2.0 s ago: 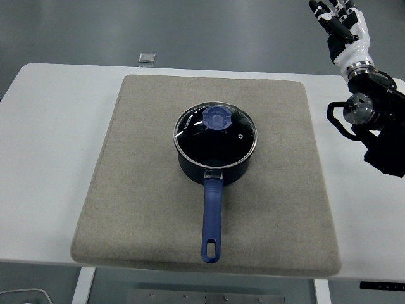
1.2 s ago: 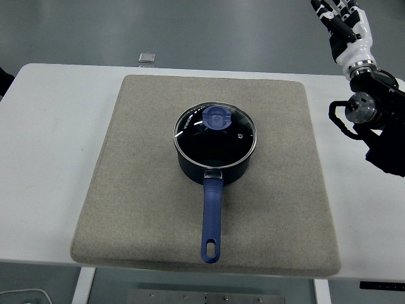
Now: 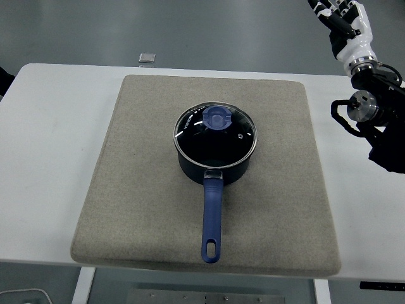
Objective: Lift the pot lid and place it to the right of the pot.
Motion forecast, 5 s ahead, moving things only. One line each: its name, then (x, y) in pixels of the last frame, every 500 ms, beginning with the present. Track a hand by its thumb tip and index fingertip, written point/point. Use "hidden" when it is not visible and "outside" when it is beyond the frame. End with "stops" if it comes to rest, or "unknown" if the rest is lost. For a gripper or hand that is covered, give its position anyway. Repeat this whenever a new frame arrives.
white and black robot hand: (309, 0)/(318, 0) (298, 17)/(308, 9) (283, 24)/(288, 6) (263, 36)/(250, 1) (237, 73)/(198, 28) (228, 104)/(180, 68) (227, 116)/(178, 88) (226, 122)/(178, 97) (234, 122)/(182, 102) (240, 126)/(185, 108) (243, 130)/(188, 111)

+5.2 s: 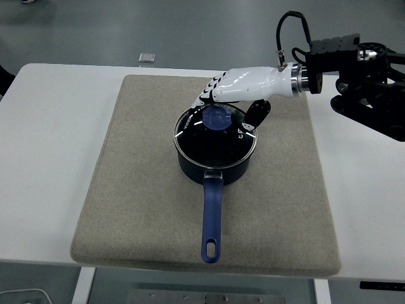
glass pot lid with blue knob: (215, 134) (215, 134) (215, 134) (215, 134) (214, 134) (213, 134) (214, 134) (215, 135) (219, 137) (219, 134) (216, 125)
white and black robot hand: (243, 130)/(189, 112) (242, 130)/(189, 112) (240, 131)/(188, 115) (242, 129)/(190, 111) (244, 126)/(191, 111) (242, 130)/(191, 116) (243, 131)/(192, 118) (242, 132)/(196, 121) (240, 131)/(202, 124) (239, 127)/(201, 121) (236, 117)/(198, 110)

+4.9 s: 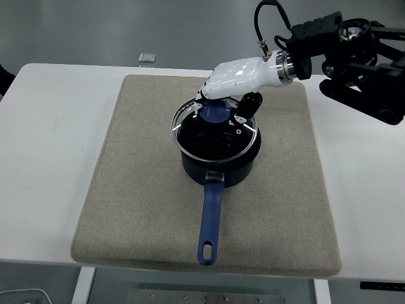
glass pot lid with blue knob: (215, 129) (222, 111) (232, 93) (248, 80) (265, 79) (278, 87) (289, 96) (304, 106) (304, 111) (299, 117) (296, 122)
white and black robot hand: (235, 120)/(196, 114) (237, 106)/(206, 97) (241, 91)/(218, 82) (256, 79)/(235, 69) (272, 78)/(253, 68) (285, 86)/(266, 76) (296, 95)/(278, 85) (311, 105)/(293, 95) (310, 110)/(292, 100) (305, 115)/(288, 106) (302, 121)/(285, 110)

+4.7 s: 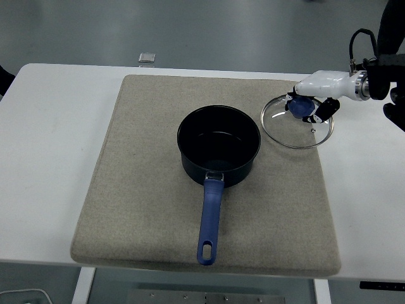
glass pot lid with blue knob: (297, 121) (294, 122) (291, 123) (286, 123) stops
white and black robot hand: (303, 120)/(286, 110) (301, 121)/(284, 111) (298, 122)/(280, 110) (298, 123)/(274, 101) (301, 122)/(273, 93) (301, 103)/(272, 71) (282, 63)/(268, 24) (274, 19)/(279, 0) (283, 0)/(294, 0) (294, 5)/(305, 2) (300, 12)/(310, 9)

